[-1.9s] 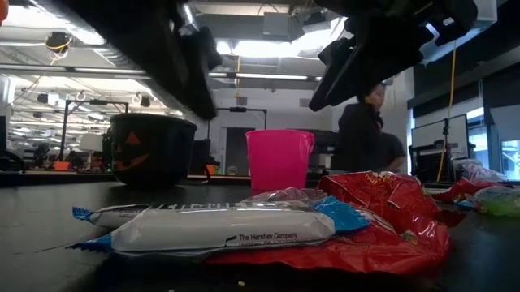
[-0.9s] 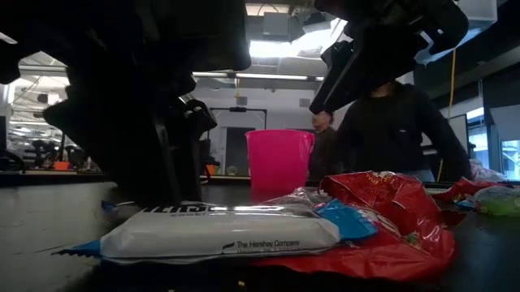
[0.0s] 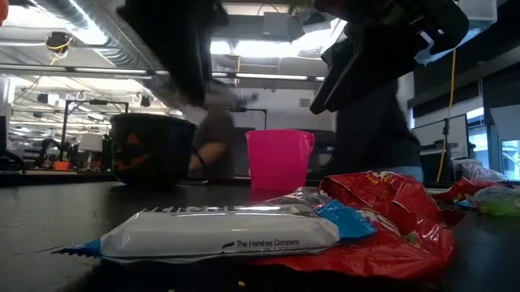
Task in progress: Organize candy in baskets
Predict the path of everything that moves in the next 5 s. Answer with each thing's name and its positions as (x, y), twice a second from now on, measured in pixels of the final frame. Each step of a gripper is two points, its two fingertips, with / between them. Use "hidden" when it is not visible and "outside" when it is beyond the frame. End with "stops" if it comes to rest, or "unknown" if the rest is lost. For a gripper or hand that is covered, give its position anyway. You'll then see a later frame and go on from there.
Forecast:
white Hershey's candy bar: (203, 96) (175, 30) (166, 38) (157, 46) (151, 80) hidden hidden hidden hidden hidden hidden
left gripper: (197, 106)/(206, 100) (169, 31)/(179, 26) (164, 40)/(173, 36) (159, 50)/(166, 45) (162, 69)/(146, 67) (162, 88)/(146, 87) (173, 75)/(158, 73) (167, 41)/(163, 37) (154, 13)/(161, 6) outside outside
right gripper: (316, 114)/(310, 108) (317, 114)/(310, 109) (310, 109)/(304, 103) (304, 104)/(299, 98) stops

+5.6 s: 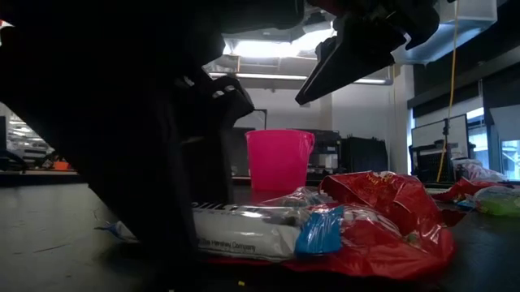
white Hershey's candy bar: (226, 231) (224, 223) (218, 196) hidden hidden (162, 16) (163, 49) hidden hidden hidden hidden
red Skittles packet: (341, 243) (338, 238) (322, 221) (315, 223) stops
left gripper: (180, 272)/(218, 227) (187, 255)/(213, 220) (200, 197)/(214, 180) outside outside (156, 21)/(169, 13) (166, 60)/(175, 54) outside outside outside outside
right gripper: (301, 105)/(295, 99) (301, 105)/(295, 99) (301, 105)/(295, 99) (301, 105)/(295, 99) (301, 105)/(296, 100) (299, 103)/(293, 97) (296, 101)/(291, 95) (320, 112)/(306, 108) (361, 132)/(331, 130) (401, 151)/(356, 151) (419, 179)/(377, 176)

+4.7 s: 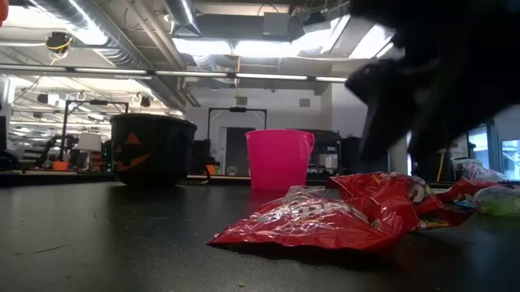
crumpled red candy packet: (396, 200) (391, 197) (367, 174) (312, 123) (257, 72) (233, 51) (230, 50) (226, 49) (226, 49) (225, 49) (213, 60)
left gripper: outside outside outside outside (214, 17)/(162, 10) (216, 20)/(173, 16) (219, 25)/(191, 28) (223, 29)/(208, 39) (218, 37)/(209, 37) (214, 45)/(211, 36) (198, 55)/(203, 47)
right gripper: (418, 159)/(366, 160) (421, 192)/(384, 187) (397, 190)/(372, 181) (332, 134)/(316, 125) (268, 78)/(260, 69) (240, 54)/(235, 46) (237, 53)/(232, 44) (234, 52)/(229, 42) stops

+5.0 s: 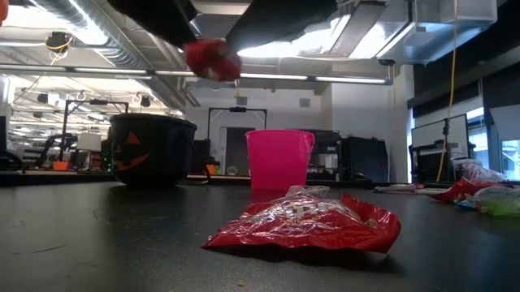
small candy in clear and teal wrapper: (304, 198) (304, 198) (304, 198) (304, 198) (304, 198) (304, 198) (304, 198) (304, 198) (300, 199) (295, 200) (287, 169)
right gripper: (232, 52)/(226, 41) (251, 59)/(244, 47) (254, 61)/(248, 48) (255, 62)/(248, 49) (260, 72)/(254, 65) (282, 119)/(276, 113) (296, 154)/(289, 148) (307, 176)/(300, 169) (311, 192)/(302, 185) (313, 206)/(301, 201) (302, 172)/(293, 167)

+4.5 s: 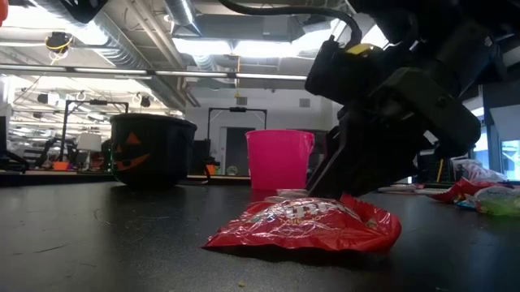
red Skittles packet: (309, 225) (309, 225) (309, 225) (309, 225) (309, 225) (309, 225) (309, 225) (309, 225) (300, 220) (291, 215) (280, 172)
small candy in clear and teal wrapper: (295, 200) (287, 169) (278, 138) (278, 115) (290, 105) hidden hidden hidden hidden hidden hidden
right gripper: (313, 206)/(301, 201) (302, 172)/(293, 167) (291, 138)/(285, 134) (288, 115)/(285, 111) (298, 107)/(295, 103) (292, 103)/(284, 97) (283, 64)/(282, 49) (273, 26)/(275, 15) (279, 113)/(273, 104) (285, 199)/(272, 192) (279, 174)/(267, 167)

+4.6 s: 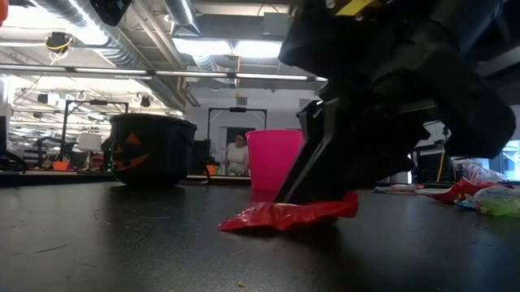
red Skittles packet: (289, 214) (278, 161) (266, 109) (255, 56) (250, 60) (236, 63) (196, 72) (163, 65) (165, 28) hidden hidden
left gripper: outside outside outside (219, 32)/(213, 60) (232, 46)/(226, 65) (229, 56)/(224, 67) (192, 67)/(188, 75) (159, 63)/(154, 69) (161, 28)/(153, 34) outside outside
right gripper: (286, 217)/(271, 209) (277, 163)/(266, 156) (269, 109)/(260, 103) (260, 55)/(254, 49) (256, 58)/(249, 51) (264, 51)/(254, 41) (284, 42)/(270, 27) (289, 49)/(276, 33) (292, 53)/(279, 38) (292, 60)/(281, 46) (289, 67)/(276, 55)

